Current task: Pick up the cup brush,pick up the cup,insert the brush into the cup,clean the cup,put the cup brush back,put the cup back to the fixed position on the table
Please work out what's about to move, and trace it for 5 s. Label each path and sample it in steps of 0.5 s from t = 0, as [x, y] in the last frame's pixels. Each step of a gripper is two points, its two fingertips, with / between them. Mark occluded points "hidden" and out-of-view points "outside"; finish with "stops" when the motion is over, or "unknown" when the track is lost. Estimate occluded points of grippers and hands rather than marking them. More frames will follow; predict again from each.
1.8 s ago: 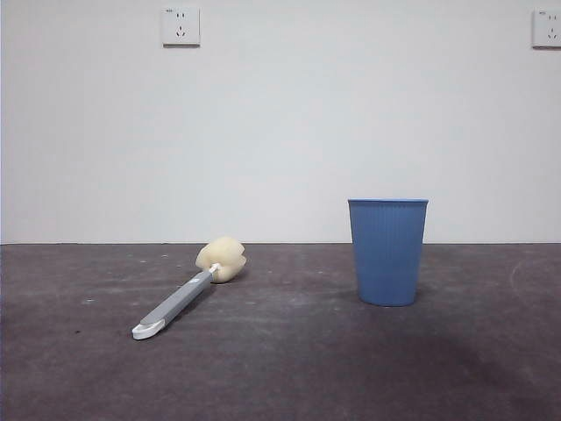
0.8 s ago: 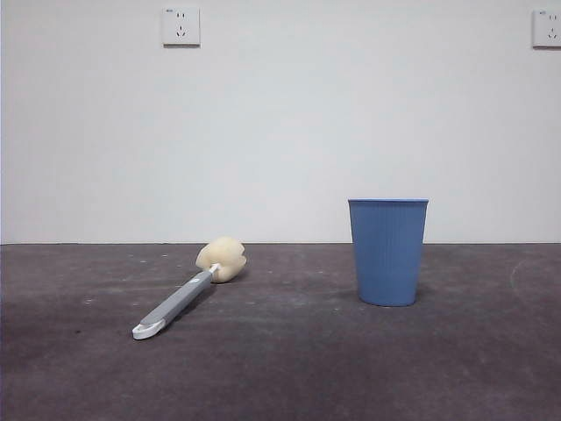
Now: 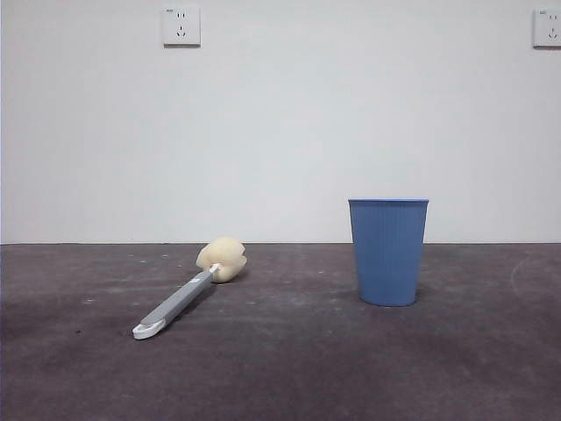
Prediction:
sponge cup brush with grey handle: [194, 285] [194, 285] [194, 285] [198, 284] [212, 249] [179, 123] [146, 79] [139, 81] [139, 84] [140, 105] [158, 132]
blue ribbed plastic cup: [387, 251] [387, 251] [387, 251] [387, 251] [387, 251] [387, 251] [387, 251] [387, 251] [387, 249] [407, 216] [440, 206]
left gripper: outside [66, 193]/[139, 176] [103, 261]/[171, 260] [138, 313]/[191, 323] [156, 277]/[174, 282] [112, 144]/[130, 149] [68, 97]/[84, 101] [58, 99]/[72, 102] [55, 101]/[69, 103] [12, 119]/[22, 123] [0, 138]/[2, 144]
right gripper: outside outside outside outside outside [387, 194]/[468, 222] [369, 227]/[447, 243] [354, 246]/[421, 254] [352, 246]/[406, 252] [376, 229]/[420, 219] [434, 246]/[440, 198]

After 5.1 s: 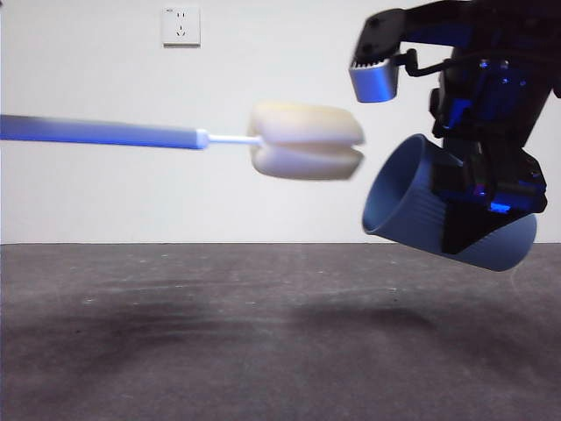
sponge cup brush with grey handle: [162, 138] [213, 174] [235, 197] [206, 186] [224, 204] [131, 150] [90, 57] [172, 153] [203, 259] [203, 283] [202, 283]
blue ribbed plastic cup: [447, 206] [411, 199] [396, 196] [397, 197] [395, 200] [404, 198] [414, 102] hidden [495, 0] [479, 0] [407, 53]
left gripper: [0, 142]/[0, 148] [25, 175]/[29, 181] [80, 191]/[87, 198] [17, 174]/[22, 182] [49, 204]/[56, 211] [15, 135]/[17, 144] [0, 56]/[0, 60] [114, 173]/[130, 178] [162, 286]/[183, 294] [149, 319]/[197, 321] [128, 246]/[198, 242]
right gripper: [447, 252]/[444, 195] [417, 253]/[403, 187] [408, 254]/[386, 184] [409, 255]/[386, 186] [407, 259]/[385, 188] [408, 254]/[396, 187] [387, 131]/[437, 100] outside outside outside [362, 34]/[437, 54]

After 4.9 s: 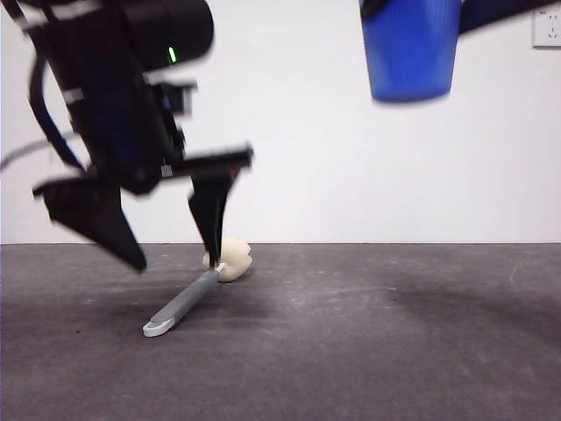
blue ribbed plastic cup: [410, 37] [388, 169] [378, 236] [382, 250] stops
left gripper: [142, 269]/[214, 267] [26, 78]/[84, 67] [0, 28]/[34, 14] [0, 31]/[23, 17] [0, 32]/[20, 18] [0, 30]/[21, 16] [0, 25]/[23, 11] [0, 24]/[21, 10] outside outside outside
right gripper: [363, 16]/[441, 37] [352, 166]/[412, 175] [346, 240]/[398, 241] [349, 255]/[406, 254] [374, 210]/[451, 219] [463, 36]/[541, 99] [472, 3]/[547, 64] [469, 0]/[543, 54] stops

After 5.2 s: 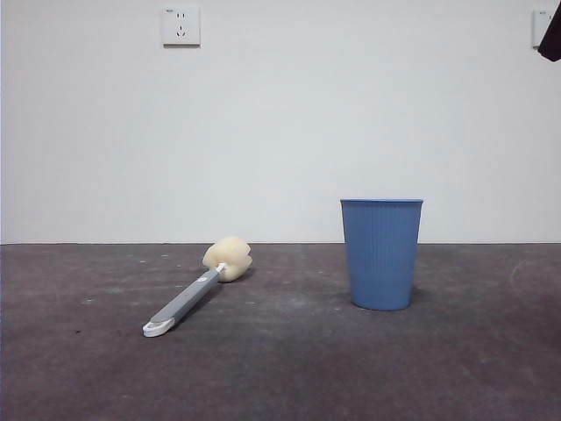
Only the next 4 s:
right gripper: [469, 0]/[543, 54] [469, 0]/[543, 54] [475, 0]/[548, 41] outside outside outside outside outside outside

